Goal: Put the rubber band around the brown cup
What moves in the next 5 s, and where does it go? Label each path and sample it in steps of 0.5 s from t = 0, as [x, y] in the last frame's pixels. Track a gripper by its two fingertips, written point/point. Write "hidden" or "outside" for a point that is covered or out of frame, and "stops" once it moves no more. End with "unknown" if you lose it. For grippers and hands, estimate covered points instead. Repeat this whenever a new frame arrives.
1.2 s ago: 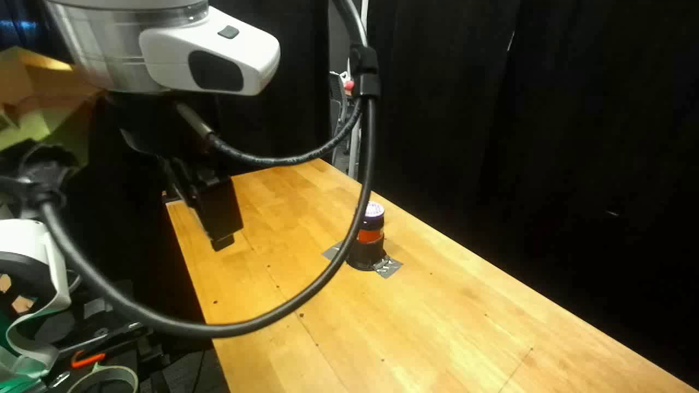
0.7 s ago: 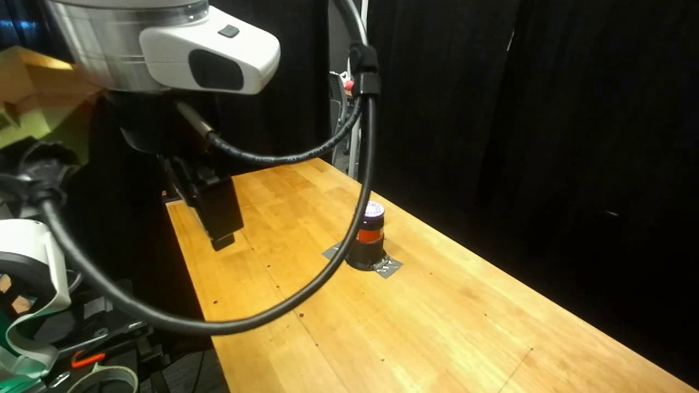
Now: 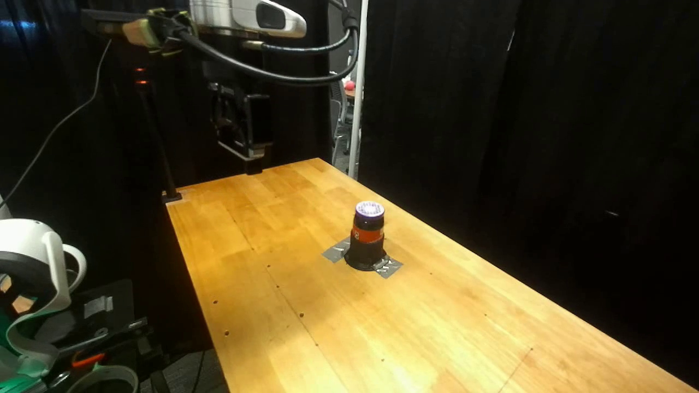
rubber band: [240, 151] [313, 159] [354, 179] [375, 191] [381, 201] [380, 208] [374, 215] [366, 222] [357, 230] [356, 236] [364, 236]
gripper: [256, 173]/[231, 156] [328, 176]/[302, 163] [367, 193]/[341, 180] [389, 205]/[363, 192] [393, 216]/[367, 202] [392, 225]/[367, 210] [387, 232]/[362, 216] [378, 237]/[354, 216] [365, 249]/[340, 225] [358, 251]/[341, 235] [356, 236]/[354, 234]

